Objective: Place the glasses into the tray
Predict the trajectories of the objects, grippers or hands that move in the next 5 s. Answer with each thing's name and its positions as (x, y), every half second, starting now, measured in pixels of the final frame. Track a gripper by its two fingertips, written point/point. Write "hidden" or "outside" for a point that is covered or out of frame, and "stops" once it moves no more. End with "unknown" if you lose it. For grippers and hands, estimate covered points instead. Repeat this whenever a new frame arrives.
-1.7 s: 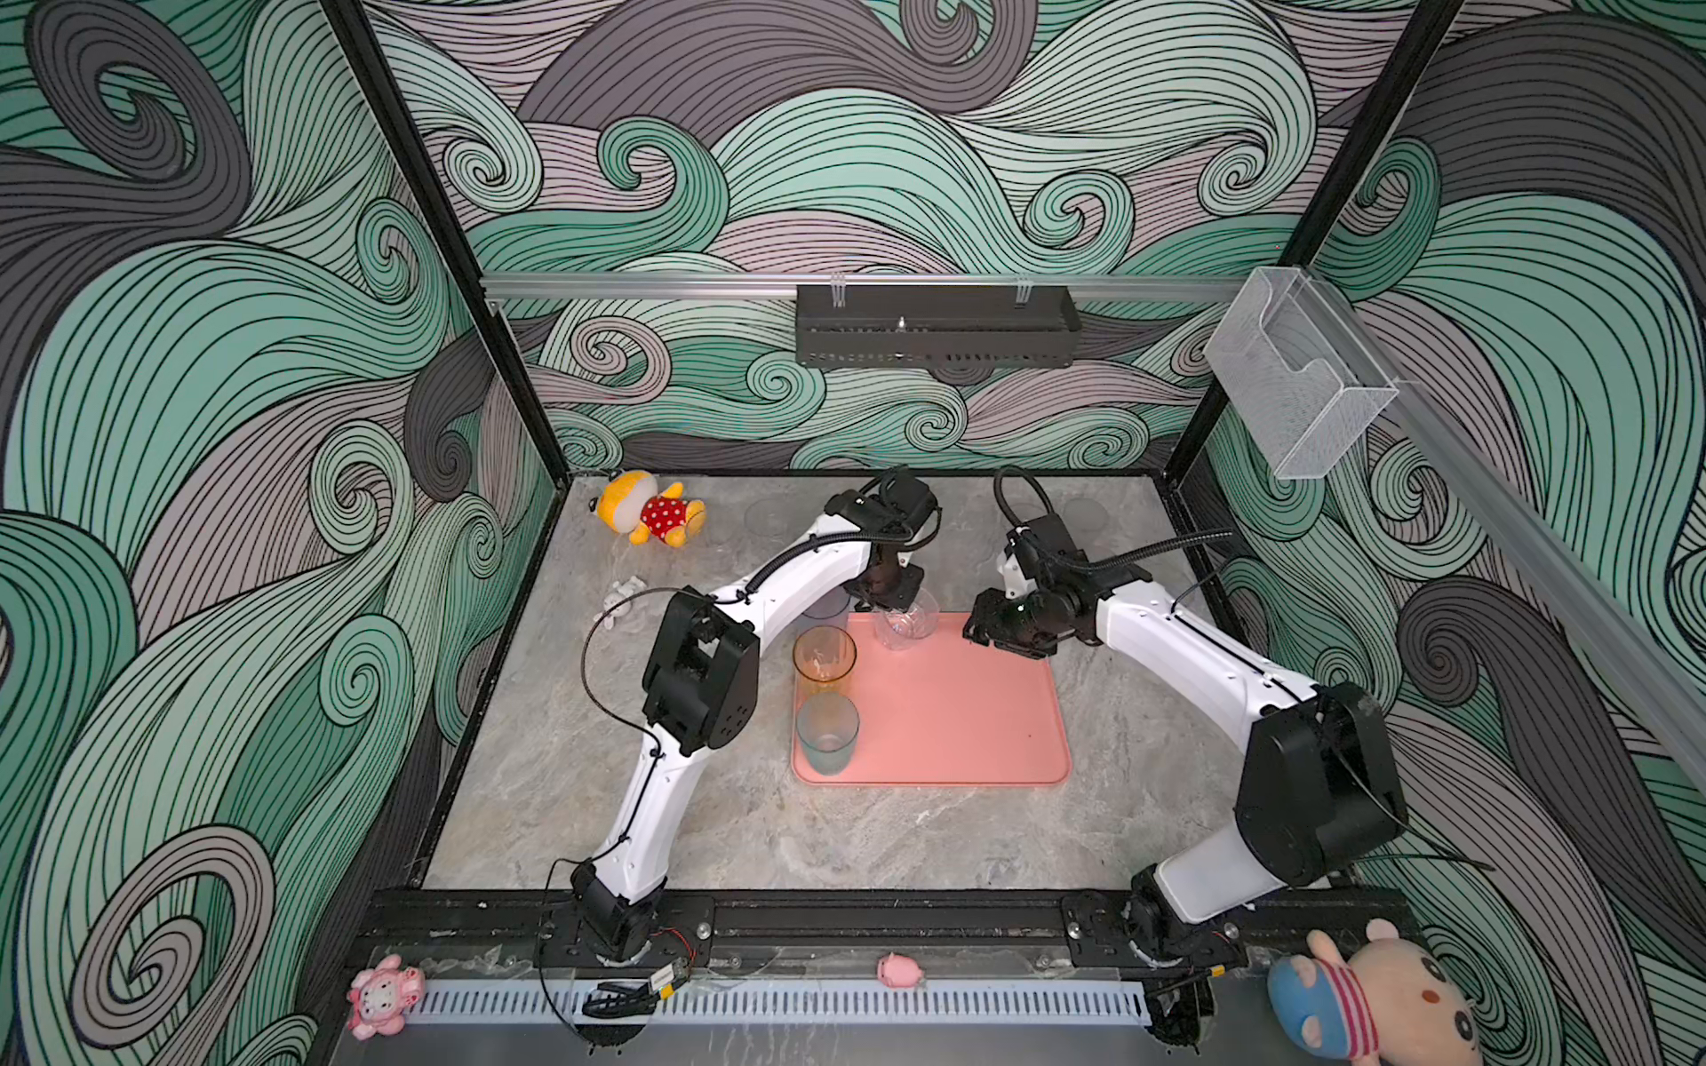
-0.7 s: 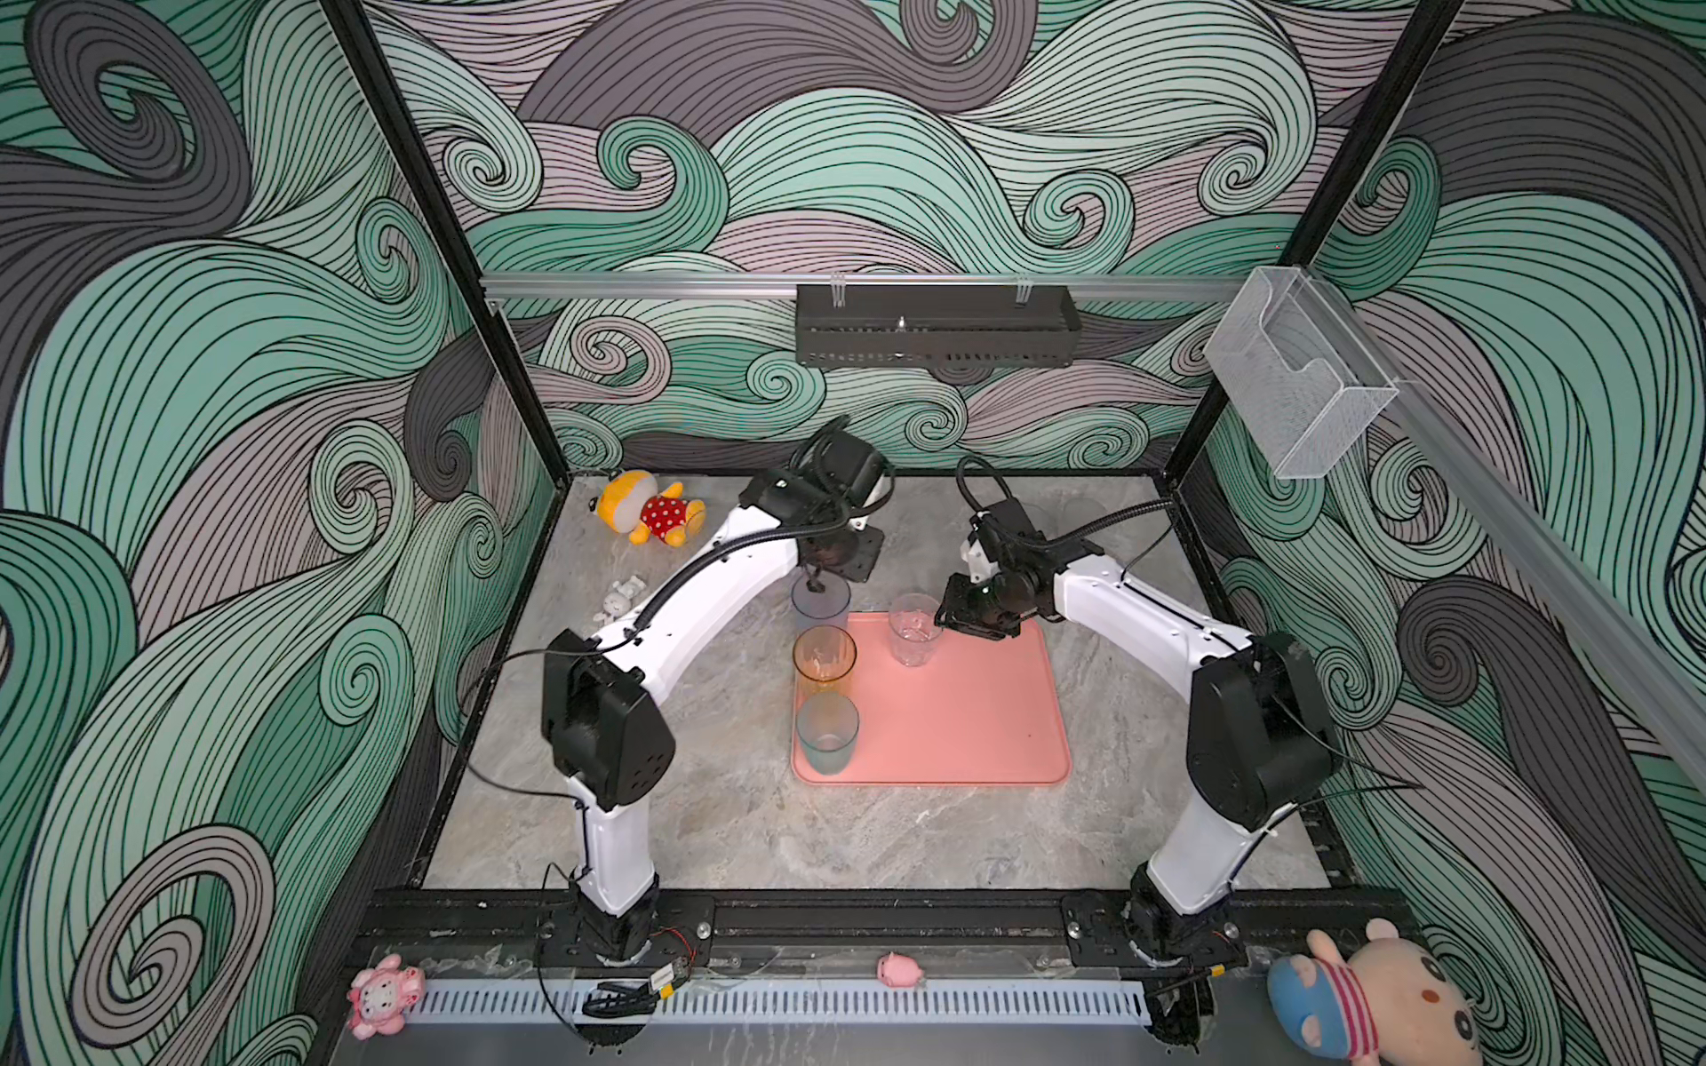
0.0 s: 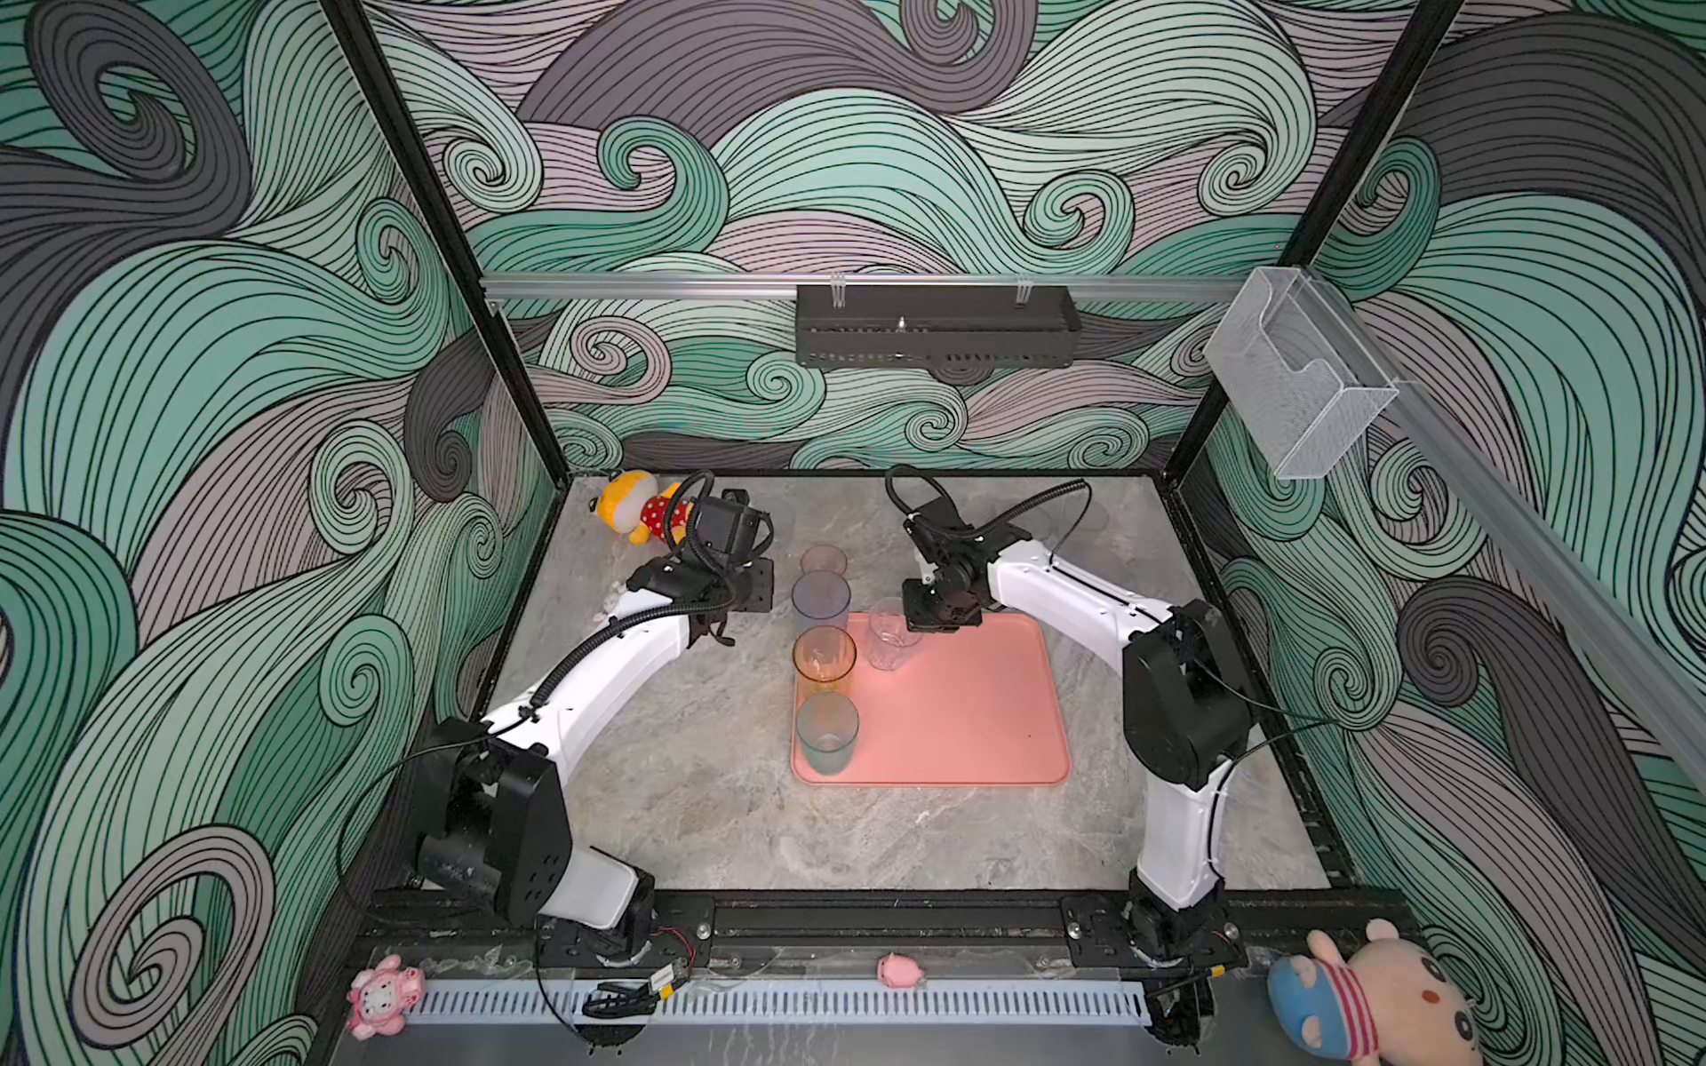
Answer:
clear faceted glass: hidden hidden hidden hidden (720, 552) (720, 552) (720, 552) (750, 535) (889, 541) (929, 592) (938, 653)
robot's left gripper: (736, 575)/(761, 576) (737, 579)/(761, 580) (737, 580)/(761, 580) (684, 563)/(714, 554) (686, 543)/(707, 532) (688, 540)/(705, 533) (697, 550)/(698, 550) (711, 540)/(713, 540) (854, 514)/(855, 515) (922, 597)/(922, 597) (915, 660)/(916, 660)
robot's right gripper: (920, 623)/(923, 623) (915, 615)/(919, 615) (907, 616)/(918, 615) (917, 596)/(946, 597) (928, 638)/(957, 639) (926, 642)/(957, 643) (930, 644)/(960, 645) (928, 632)/(958, 633) (968, 595)/(999, 601) (1039, 624)/(1070, 636) (1032, 651)/(1062, 662)

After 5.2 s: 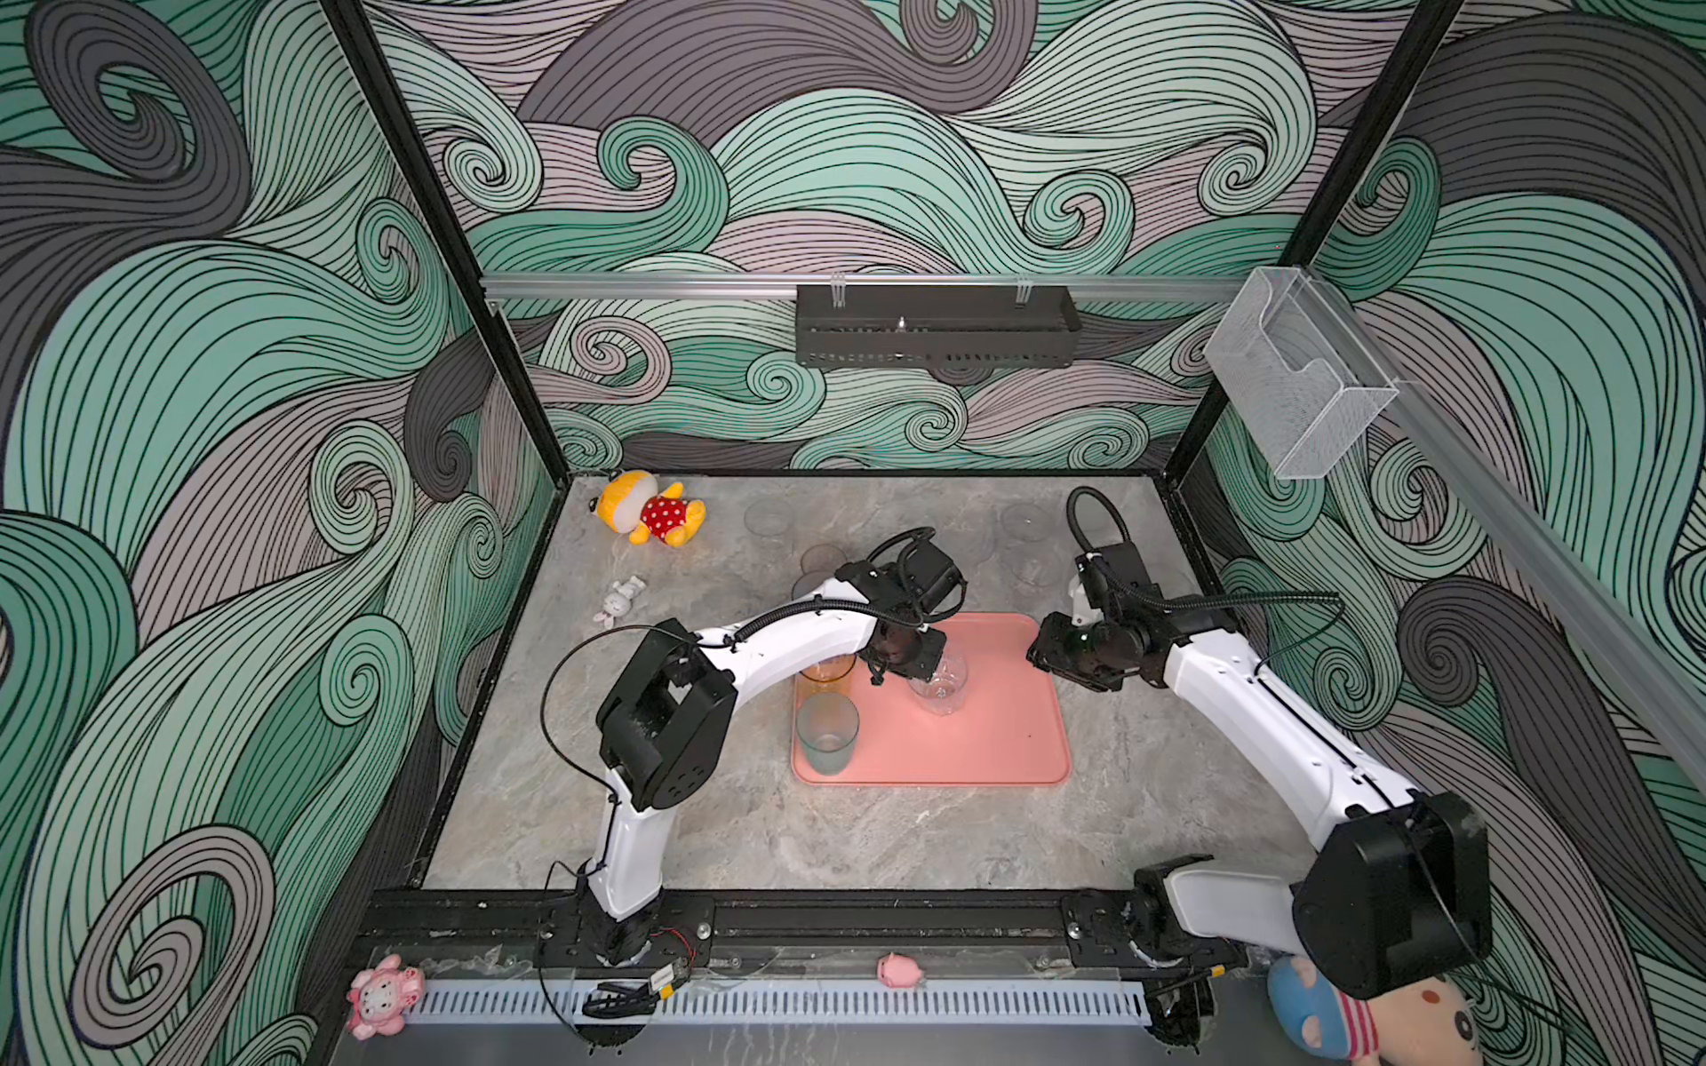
clear faceted glass: (941, 677) (938, 685) (938, 685) (938, 685) (938, 685) (938, 685) (937, 685) (924, 685) (913, 683) (902, 680) (893, 677)
robot's left gripper: (915, 661)/(916, 661) (910, 654)/(921, 658) (910, 622)/(927, 629) (871, 594)/(897, 607) (788, 565)/(816, 572) (721, 561)/(750, 563) (723, 576)/(751, 578) stops
robot's right gripper: (1028, 655)/(1058, 667) (1011, 667)/(1041, 677) (1011, 677)/(1042, 688) (983, 647)/(1013, 656) (981, 657)/(1012, 664) (1003, 675)/(1036, 680) (982, 702)/(1012, 705) (953, 679)/(972, 680) (931, 670)/(935, 670) (922, 665)/(926, 665) (909, 653)/(934, 655)

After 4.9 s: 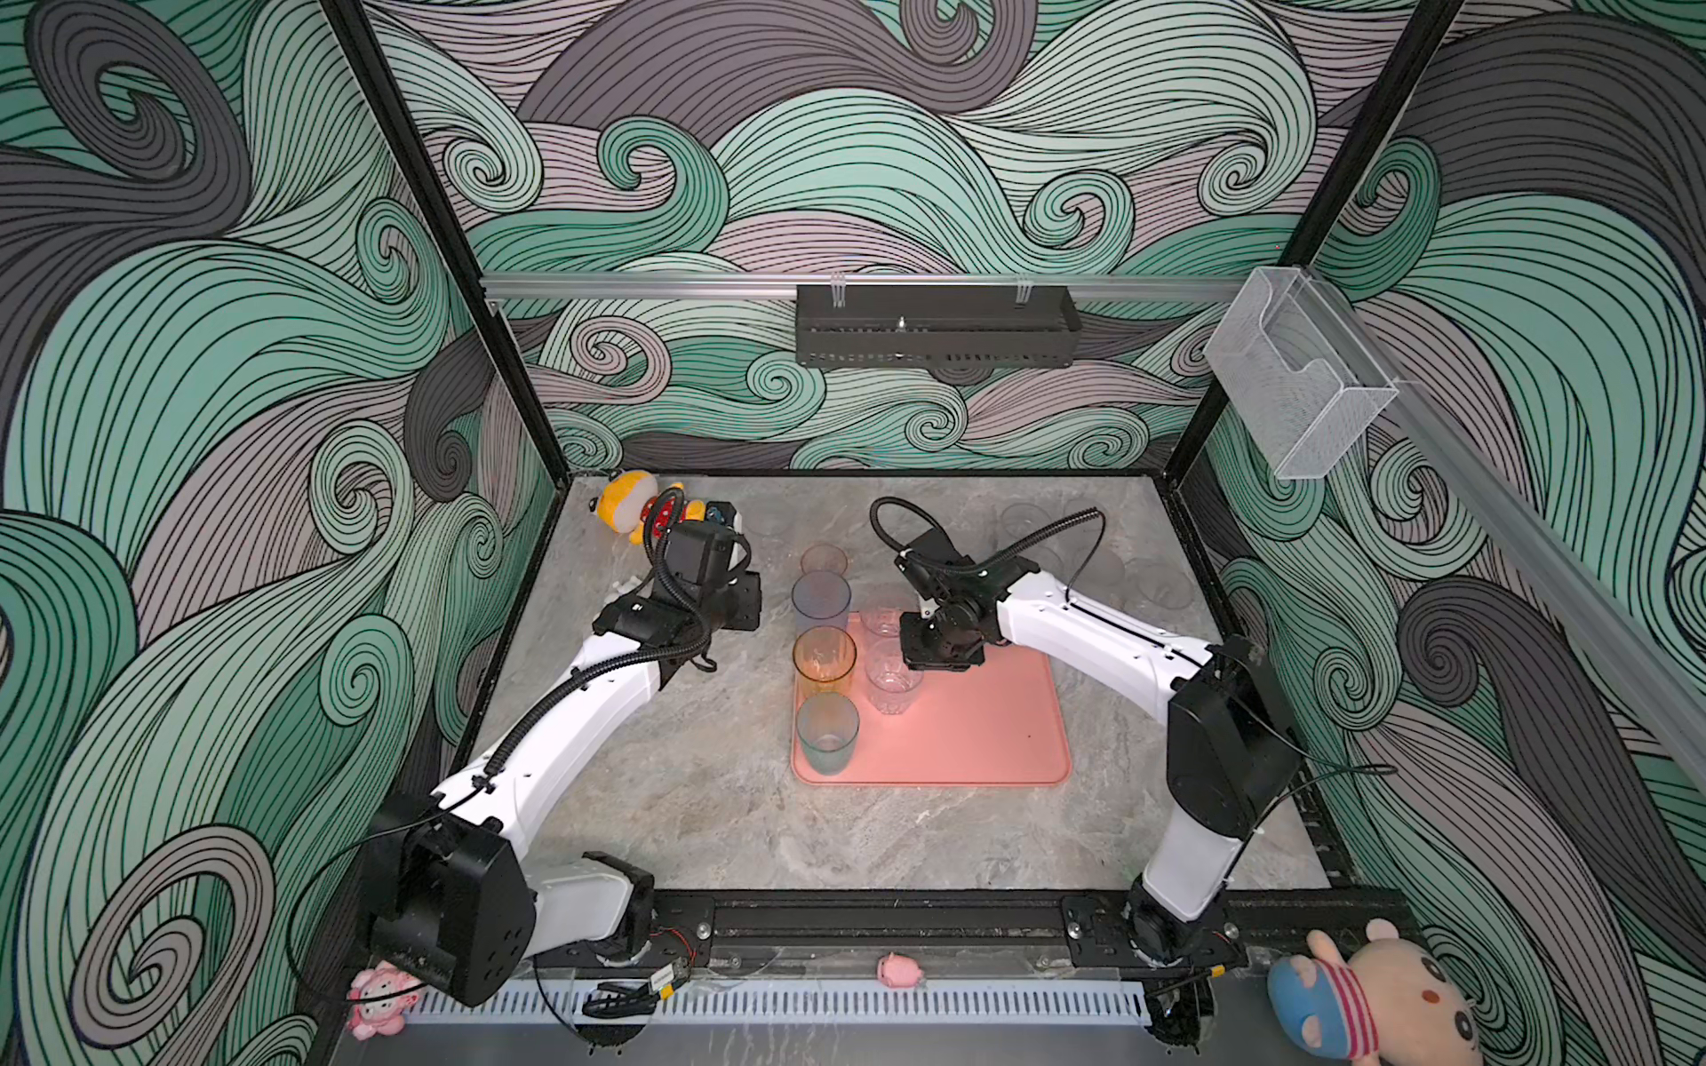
clear faceted glass: (770, 514) (770, 514) (770, 514) (770, 514) (770, 514) (777, 509) (813, 484) (848, 458) (965, 554) (981, 621) (978, 674)
robot's left gripper: (726, 583)/(755, 585) (695, 578)/(734, 574) (693, 563)/(731, 558) (695, 527)/(727, 521) (730, 511)/(754, 504) (750, 517)/(756, 516) (733, 514)/(734, 514) (804, 458)/(806, 458) (925, 546)/(926, 546) (951, 608)/(953, 608) (953, 662)/(954, 663)
robot's right gripper: (908, 660)/(930, 661) (943, 649)/(972, 652) (951, 665)/(980, 667) (962, 663)/(990, 665) (961, 663)/(989, 665) (958, 663)/(987, 664) (961, 657)/(989, 660) (987, 598)/(1016, 603) (1001, 582)/(1038, 589) (996, 630)/(1033, 636) (1002, 673)/(1037, 680)

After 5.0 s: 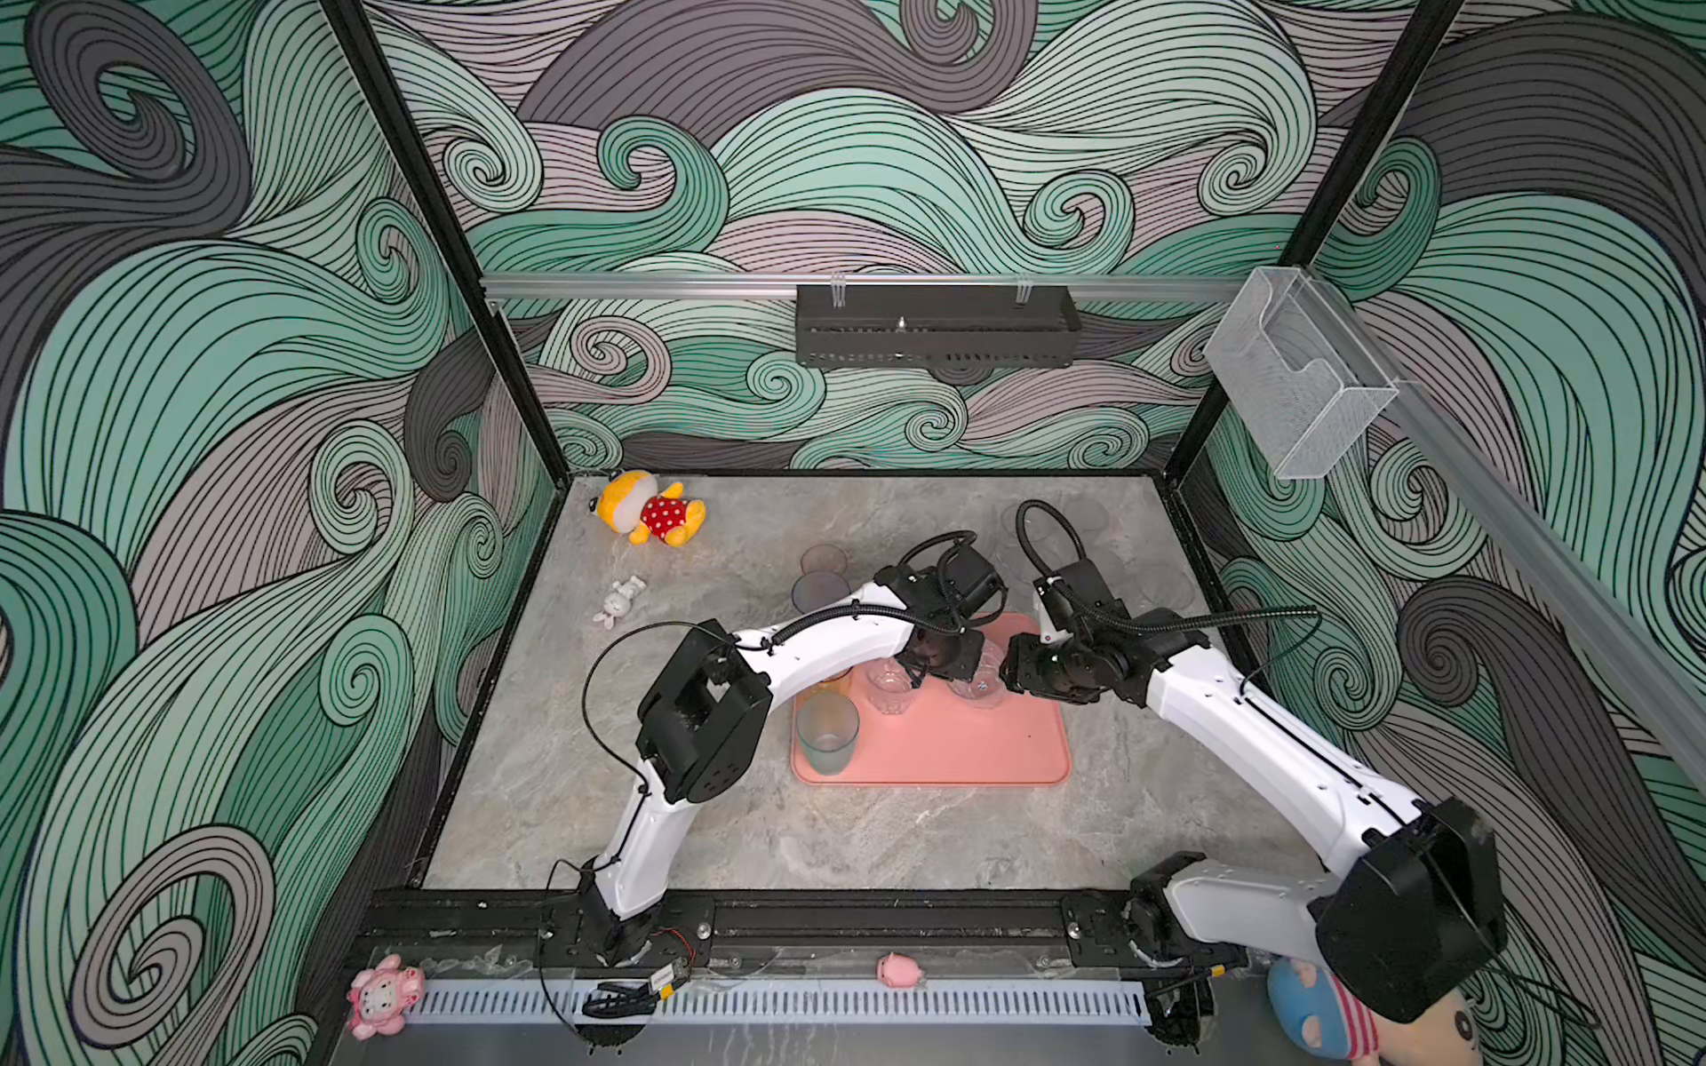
clear faceted glass: (978, 674) (976, 690) (973, 699) (964, 726) (922, 740) (896, 738) stops
robot's left gripper: (953, 662)/(954, 663) (955, 667)/(964, 670) (929, 640)/(946, 647) (805, 607)/(823, 611) (765, 599)/(784, 600) (756, 593)/(775, 594) (732, 550)/(773, 547) (875, 573)/(908, 595) (880, 573)/(912, 596) (874, 573)/(906, 596) (845, 556)/(881, 573)
robot's right gripper: (1002, 673)/(1037, 680) (994, 675)/(1026, 682) (1001, 686)/(1009, 688) (1009, 725)/(1012, 724) (948, 730)/(951, 729) (919, 725)/(929, 722) (961, 607)/(996, 606) (1028, 569)/(1055, 578) (1040, 572)/(1063, 581) (1045, 581)/(1053, 584) (1040, 575)/(1043, 575)

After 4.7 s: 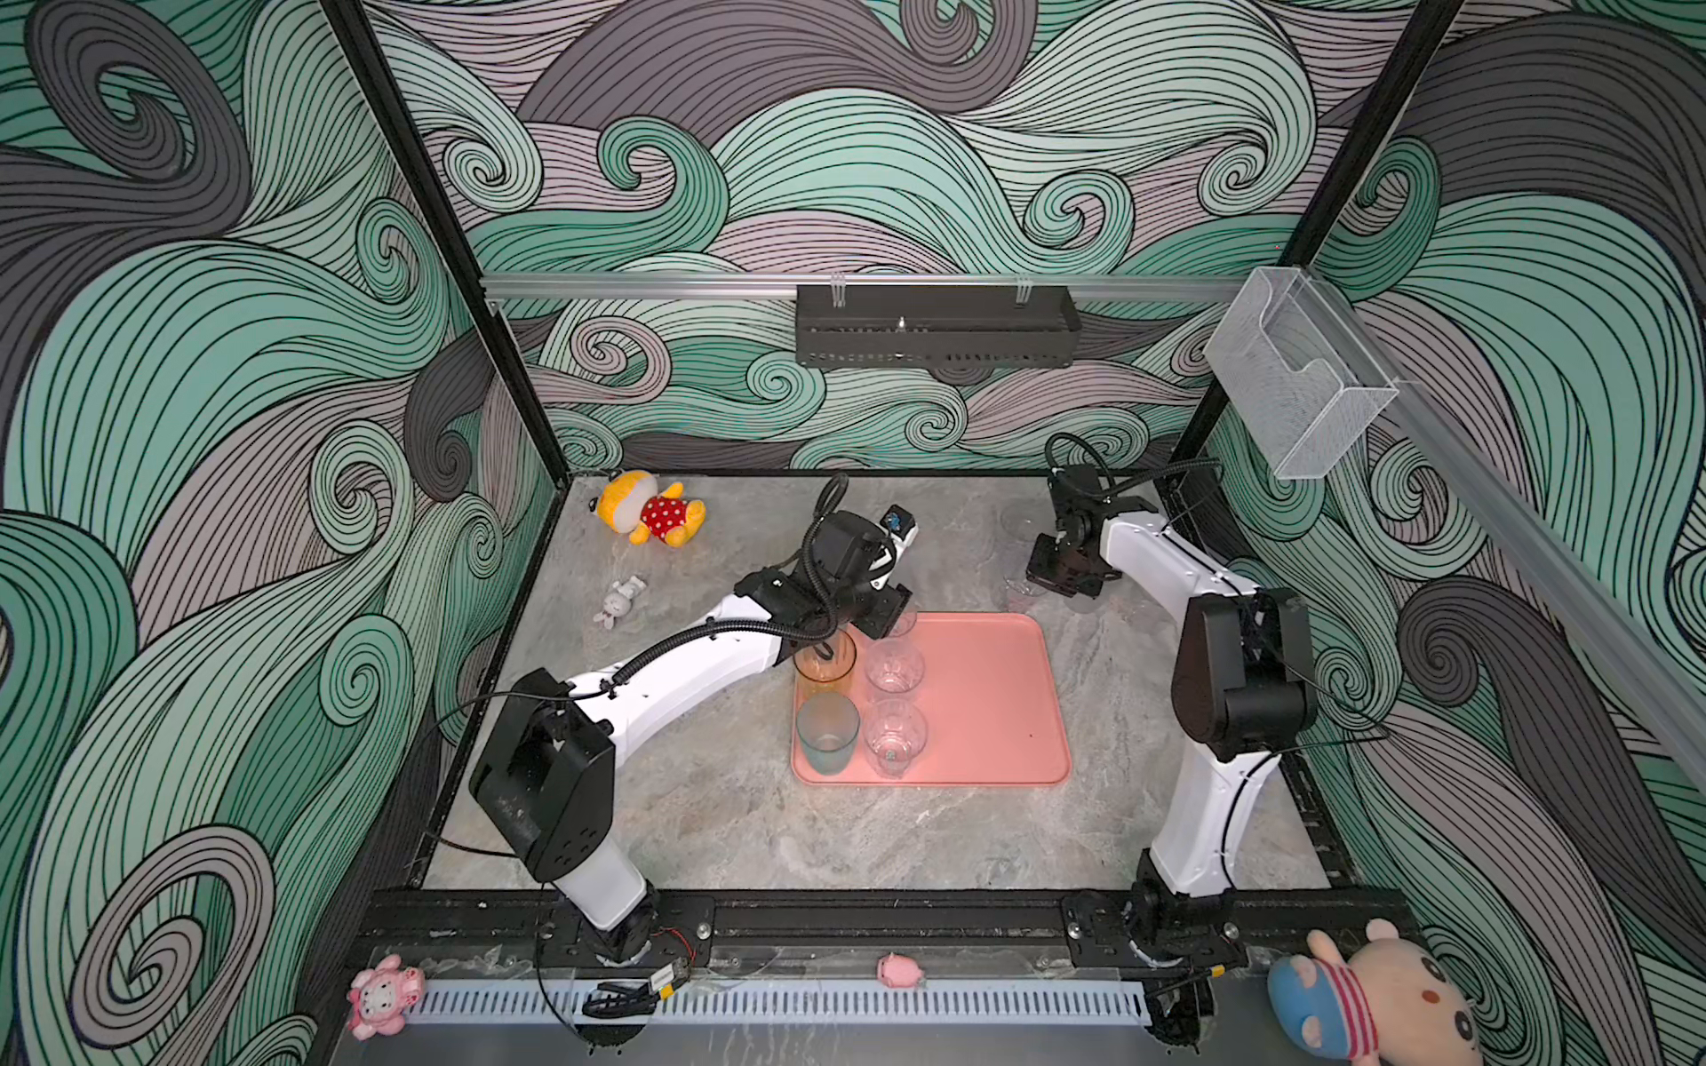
clear faceted glass: (1034, 568) (1008, 591) (983, 614) (957, 637) stops
clear faceted glass: (1018, 538) (1018, 538) (1018, 538) (1018, 538) (1018, 538) (1018, 538) (1018, 538) (1018, 538) (1009, 545) (994, 554) (996, 597)
robot's left gripper: (871, 572)/(904, 594) (817, 544)/(855, 554) (797, 563)/(834, 570) (806, 562)/(841, 569) (807, 566)/(842, 573) (868, 570)/(899, 589) (922, 602)/(948, 627) (917, 604)/(946, 631) (909, 598)/(939, 625) (876, 561)/(909, 588) (838, 555)/(874, 580)
robot's right gripper: (1048, 584)/(1051, 585) (1026, 575)/(1028, 576) (992, 619)/(995, 619) (986, 625)/(988, 625) (973, 617)/(997, 615) (1038, 545)/(1066, 556) (1040, 540)/(1064, 553) (1030, 536)/(1052, 549) (1033, 547)/(1038, 550) (1019, 559)/(1021, 560) (1034, 583)/(1036, 583)

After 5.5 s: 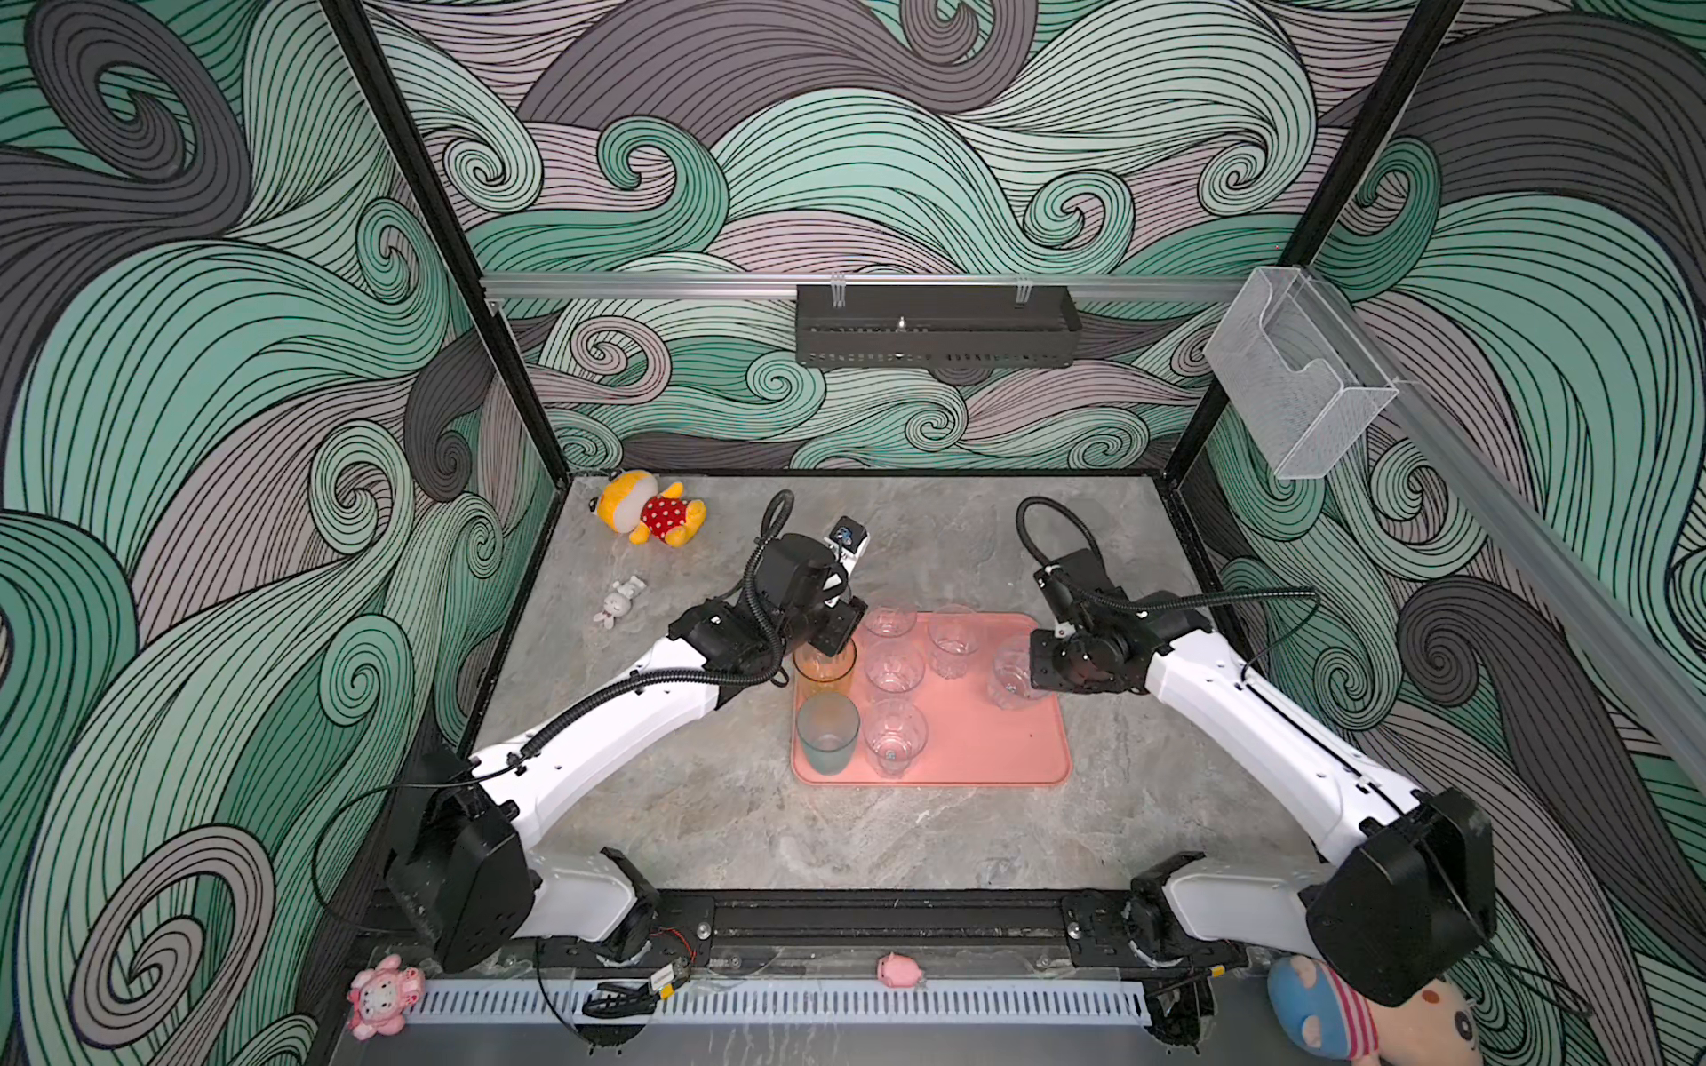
clear faceted glass: (1013, 677) (976, 679) (954, 680) stops
robot's left gripper: (822, 577)/(858, 601) (819, 596)/(854, 618) (816, 599)/(852, 621) (815, 599)/(851, 620) (800, 595)/(838, 616) (735, 604)/(778, 614) (742, 612)/(783, 622) (767, 598)/(807, 610) (847, 600)/(883, 621) stops
robot's right gripper: (1050, 671)/(1053, 672) (990, 692)/(993, 692) (986, 666)/(988, 667) (979, 672)/(991, 672) (989, 643)/(1019, 645) (1024, 647)/(1056, 654) (1022, 653)/(1054, 661) (1063, 601)/(1096, 612) (1155, 586)/(1183, 608) (1172, 601)/(1196, 622) (1164, 609)/(1175, 619)

